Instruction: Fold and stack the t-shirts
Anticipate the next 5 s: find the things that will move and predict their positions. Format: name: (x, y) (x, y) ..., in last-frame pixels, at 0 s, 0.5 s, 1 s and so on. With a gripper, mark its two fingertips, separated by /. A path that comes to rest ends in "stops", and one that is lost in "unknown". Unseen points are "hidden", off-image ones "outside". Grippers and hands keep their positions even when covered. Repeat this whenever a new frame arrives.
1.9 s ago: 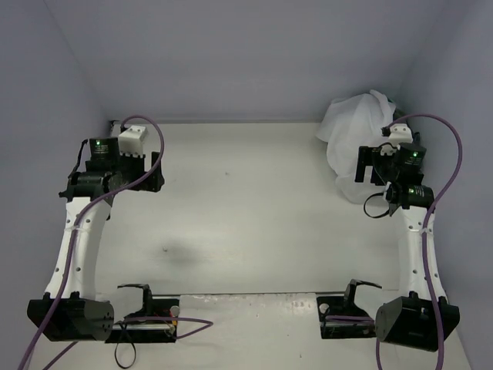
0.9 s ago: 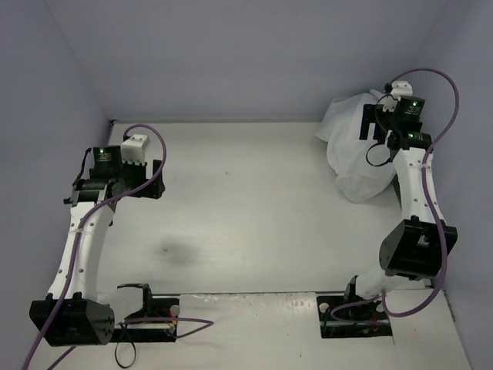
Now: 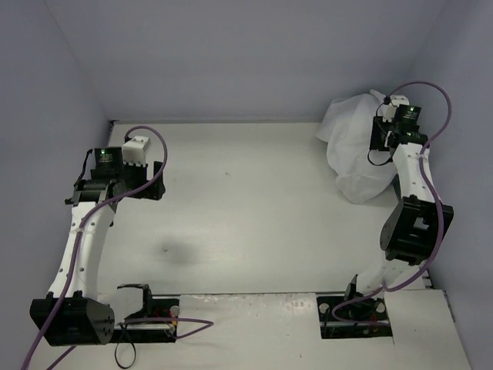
white t-shirt: (360, 145) (351, 140) (342, 134) (334, 140) (326, 161) (303, 168) (280, 173) (258, 166) (333, 149) (335, 172) (321, 189)
robot's left gripper: (138, 187)/(162, 190) (138, 190)/(162, 193) (134, 192)/(159, 195) (133, 196)/(159, 200) (132, 197)/(158, 200) (132, 197)/(158, 200) (132, 197)/(157, 201) (129, 200)/(155, 202) (131, 200)/(156, 202) (129, 199)/(155, 201) (127, 200)/(152, 200)
robot's right gripper: (374, 144)/(383, 145) (375, 151)/(375, 151) (366, 104)/(366, 104) (341, 87)/(341, 87) (379, 86)/(379, 86) (376, 89)/(376, 89) (271, 121)/(271, 121) (239, 121)/(239, 121) (360, 94)/(360, 94) (307, 110)/(307, 110) (284, 99)/(284, 99)

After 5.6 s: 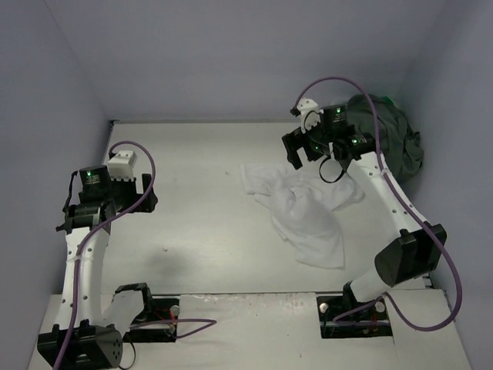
white t-shirt: (303, 207) (303, 210) (303, 210) (295, 213) (245, 223) (244, 225) (244, 225) (245, 220) (243, 186) stops
robot's left gripper: (129, 200)/(154, 200) (151, 199)/(173, 203) (184, 180)/(203, 190) (190, 178)/(208, 187) (177, 187)/(197, 197) (176, 192)/(196, 203) (177, 197)/(196, 207) (172, 194)/(192, 204) (169, 193)/(189, 203) (170, 198)/(190, 208) (173, 200)/(192, 210)
robot's right gripper: (288, 158)/(310, 144) (269, 187)/(286, 170) (273, 208)/(287, 194) (276, 208)/(276, 208) (232, 204)/(233, 202) (258, 210)/(261, 203) (255, 254)/(255, 254) (244, 250)/(244, 250) (252, 213)/(255, 208) (255, 224)/(259, 213) (265, 243)/(268, 231)

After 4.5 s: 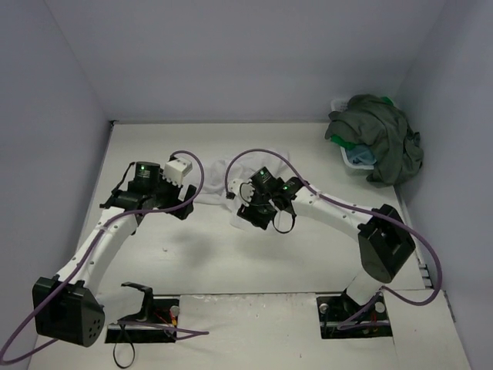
white t-shirt: (244, 185) (244, 185) (244, 185) (244, 185) (244, 185) (242, 179) (255, 168) (266, 166) stops
robot's left gripper: (170, 198)/(190, 209) (173, 200)/(192, 210) (176, 199)/(195, 209) (177, 198)/(196, 208) (178, 201)/(197, 210) (184, 199)/(201, 209) (211, 196)/(226, 210) (229, 188)/(243, 202) (230, 189)/(244, 204) (227, 184)/(237, 196) (224, 205)/(230, 213)
robot's right gripper: (255, 224)/(259, 213) (265, 243)/(268, 231) (264, 240)/(268, 229) (266, 235)/(271, 223) (264, 222)/(264, 222) (285, 169)/(285, 169) (297, 147)/(297, 147) (314, 133)/(314, 133) (315, 136)/(315, 136) (315, 140)/(315, 140) (314, 144)/(314, 144)

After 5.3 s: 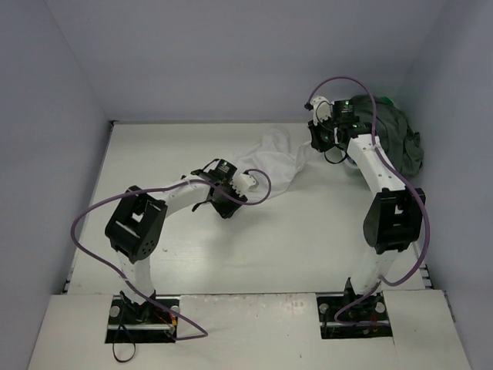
white t-shirt: (263, 168) (263, 168) (263, 169) (261, 170) (259, 171) (252, 174) (252, 192) (246, 214) (248, 211) (256, 177) (249, 189)
robot's left gripper: (224, 208)/(229, 215) (224, 203)/(229, 211) (221, 199)/(227, 206) (227, 199)/(228, 200) (217, 200)/(217, 200) (188, 180)/(188, 180) (155, 167)/(155, 167) (124, 174)/(124, 174) (153, 152)/(153, 152) (163, 102)/(163, 102) (100, 130)/(100, 130)
robot's right gripper: (313, 146)/(313, 146) (312, 147)/(312, 147) (312, 148)/(312, 148) (311, 152)/(311, 152) (311, 154)/(311, 154) (328, 142)/(328, 142) (359, 149)/(359, 149) (384, 148)/(384, 148) (360, 122)/(360, 122) (352, 97)/(352, 97) (402, 114)/(402, 114)

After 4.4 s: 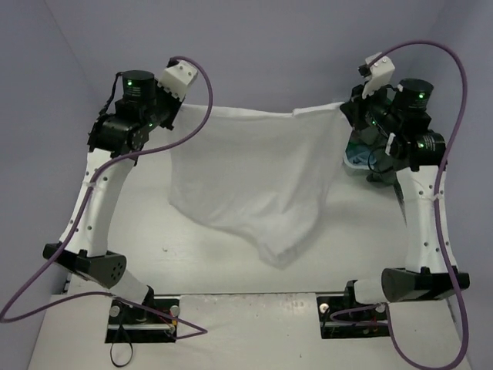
white t-shirt: (257, 176) (250, 188) (243, 201) (251, 218) (249, 211) (243, 206) (243, 205) (243, 201) stops
robot's left gripper: (172, 109)/(172, 109) (107, 119)/(107, 119) (115, 151)/(115, 151) (169, 157)/(169, 157) (184, 161)/(184, 161) (175, 161)/(175, 161) (178, 163)/(178, 163) (177, 155)/(177, 155) (175, 150)/(176, 150) (165, 147)/(170, 150) (159, 172)/(165, 176)
robot's right gripper: (343, 105)/(343, 105) (397, 108)/(397, 108) (401, 119)/(401, 119) (339, 129)/(339, 129) (294, 146)/(294, 146) (285, 148)/(285, 148) (278, 145)/(278, 145) (278, 131)/(278, 131) (276, 131)/(289, 126) (288, 141)/(304, 134) (277, 181)/(290, 170)

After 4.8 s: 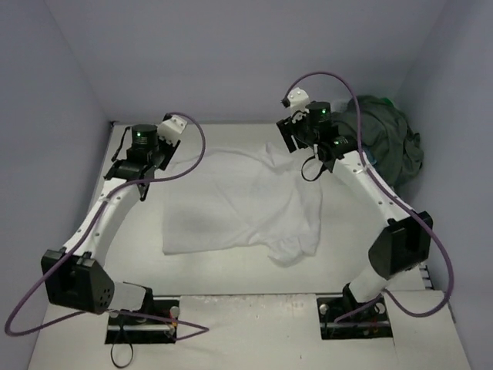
robot's left gripper: (157, 151)/(163, 154) (159, 200)/(165, 204) (164, 219)/(169, 225) (176, 223)/(180, 228) (183, 226)/(186, 232) (175, 227)/(178, 233) (173, 227)/(177, 233) (174, 231)/(177, 236) (179, 234)/(183, 240) (174, 248)/(177, 256) (176, 248)/(177, 248)
robot's right gripper: (288, 137)/(305, 128) (285, 209)/(295, 198) (279, 225)/(287, 213) (280, 247)/(284, 233) (278, 247)/(281, 231) (277, 258)/(278, 242) (284, 265)/(284, 253) (285, 259)/(285, 259) (290, 238)/(290, 238) stops

